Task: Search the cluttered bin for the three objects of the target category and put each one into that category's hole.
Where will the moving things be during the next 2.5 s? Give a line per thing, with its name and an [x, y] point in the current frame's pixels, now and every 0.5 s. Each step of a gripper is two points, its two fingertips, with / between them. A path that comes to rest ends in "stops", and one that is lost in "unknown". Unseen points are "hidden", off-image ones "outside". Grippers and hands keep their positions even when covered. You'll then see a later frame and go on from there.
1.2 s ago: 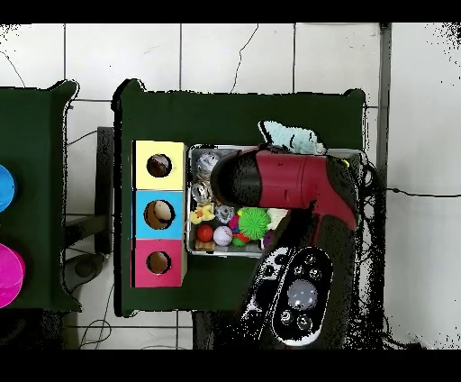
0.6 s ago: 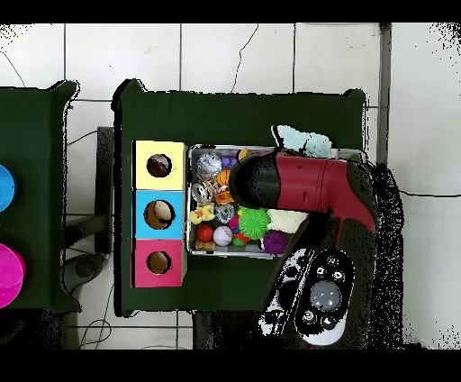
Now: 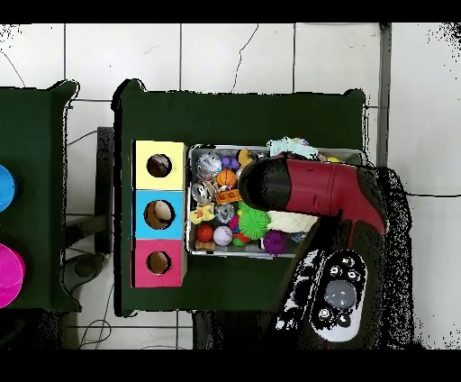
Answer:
gripper: [307, 162]/[322, 169] [290, 165]/[305, 172] [262, 163]/[275, 171] [241, 166]/[254, 174] [230, 166]/[243, 173] [224, 172]/[236, 179]

